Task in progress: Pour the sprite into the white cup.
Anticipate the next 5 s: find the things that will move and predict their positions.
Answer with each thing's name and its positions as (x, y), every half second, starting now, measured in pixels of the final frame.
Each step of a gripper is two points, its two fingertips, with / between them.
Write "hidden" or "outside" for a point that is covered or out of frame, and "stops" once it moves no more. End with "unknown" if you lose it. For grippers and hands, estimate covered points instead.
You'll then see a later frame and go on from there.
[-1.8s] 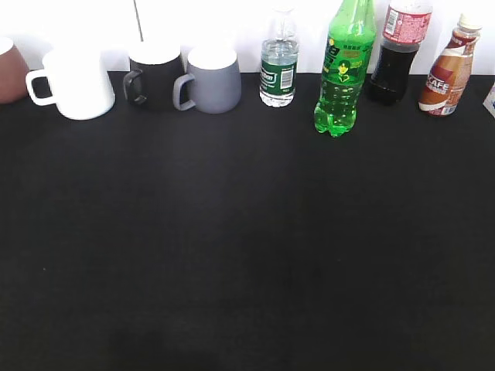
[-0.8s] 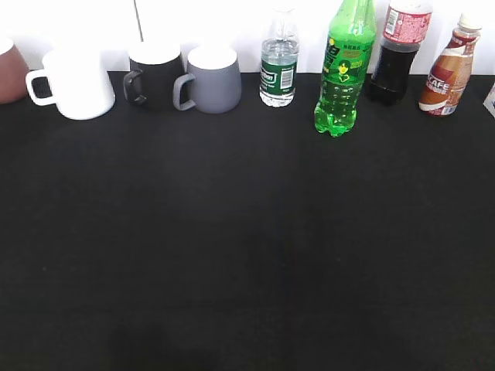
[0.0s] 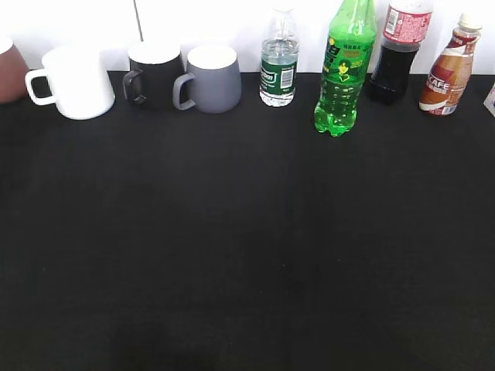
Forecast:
white mug: (76, 83) (76, 83) (76, 83) (76, 83) (75, 82) (74, 81) (79, 80) (77, 82) (63, 100) (27, 71) (19, 68)
robot's left gripper: outside outside (9, 129)/(38, 129) (11, 89)/(39, 89) (12, 92)/(40, 93) (15, 94)/(39, 94) (25, 82)/(49, 83) (38, 78)/(46, 78) (15, 99)/(19, 98) outside outside
robot's right gripper: outside outside outside outside outside outside outside outside outside (491, 87)/outside outside

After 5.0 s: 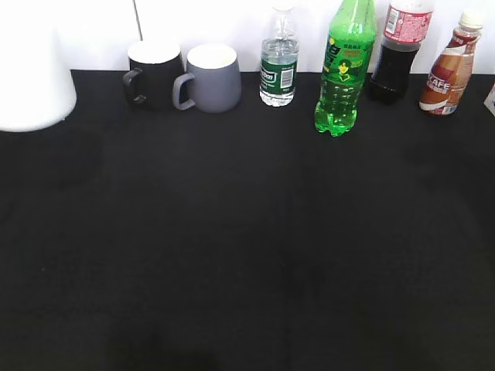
white mug: (19, 68) (23, 66) (26, 65) (29, 68) (31, 71) (32, 72) (35, 75) (44, 85) (56, 99) (69, 80) (128, 80)
green Sprite bottle: (345, 62) (345, 62) (345, 62) (345, 62) (345, 62) (342, 58) (342, 53) (353, 41) (368, 27) (363, 8) (349, 40)
robot's left gripper: outside outside outside outside outside outside outside outside (16, 54)/(18, 54) (63, 42)/(65, 43) (154, 25)/(155, 27)
robot's right gripper: outside (476, 49)/(476, 49) (468, 90)/(468, 90) (360, 122)/(380, 119) (332, 85)/(367, 83) (316, 101)/(348, 98) (309, 78)/(340, 75) (311, 80)/(332, 77) (329, 73)/(353, 64) (351, 32)/(379, 14) (322, 88)/(345, 64)

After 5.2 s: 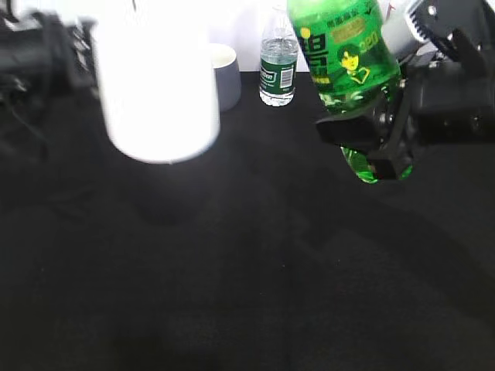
white mug: (155, 85) (196, 75) (204, 78) (212, 97) (213, 114) (213, 108) (214, 103) (214, 99) (207, 86) (166, 81) (118, 94)
green Sprite bottle: (348, 54) (344, 47) (355, 34) (357, 20) (360, 23) (360, 19) (361, 14) (362, 11) (368, 2) (393, 11) (400, 10)
robot's left gripper: (162, 37)/(163, 38) (208, 23)/(209, 24) (210, 25)/(211, 26) (224, 42)/(225, 44) (225, 57)/(225, 58) (224, 53)/(225, 55) (222, 43)/(223, 45) (222, 42)/(223, 44) (220, 31)/(221, 32) (176, 26)/(177, 27) (16, 22)/(18, 23)
robot's right gripper: (325, 127)/(346, 103) (354, 112)/(372, 80) (383, 72)/(395, 32) (400, 33)/outside (408, 18)/outside (413, 9)/outside outside outside (404, 5)/outside outside (359, 42)/(389, 34)

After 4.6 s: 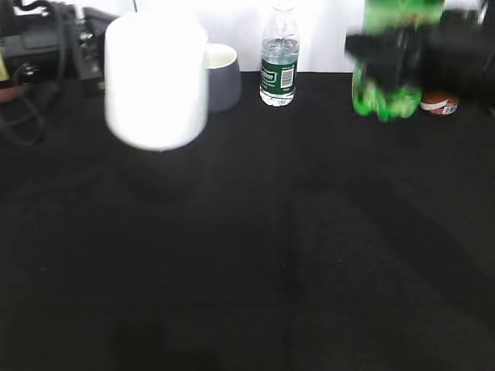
white mug: (155, 80) (104, 99) (53, 118) (64, 98) (71, 86) stops
green Sprite bottle: (400, 14) (401, 9) (401, 4) (398, 5) (396, 7) (393, 14) (383, 32) (368, 52) (350, 53) (341, 54) (340, 55)
robot's left gripper: (159, 28)/(161, 29) outside (1, 115)/(3, 115) (25, 84)/(27, 84) (31, 76)/(34, 76) (21, 103)/(42, 103) outside outside outside outside outside
robot's right gripper: (356, 45)/(385, 40) (358, 38)/(389, 30) (355, 29)/(386, 20) (351, 33)/(381, 21) (351, 33)/(381, 21) (351, 40)/(381, 28) (343, 67)/(369, 64) (334, 91)/(356, 87) (320, 82)/(340, 77) (310, 87)/(340, 80) (323, 85)/(356, 77)

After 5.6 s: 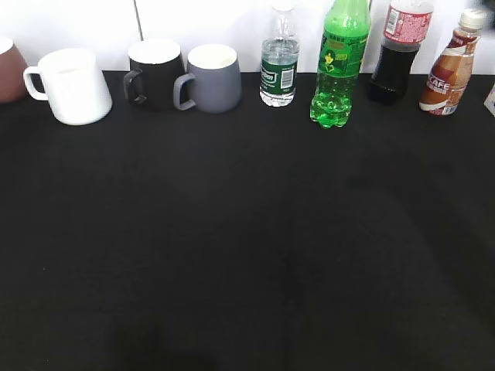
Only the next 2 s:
robot's right gripper: (481, 1)/outside outside stops

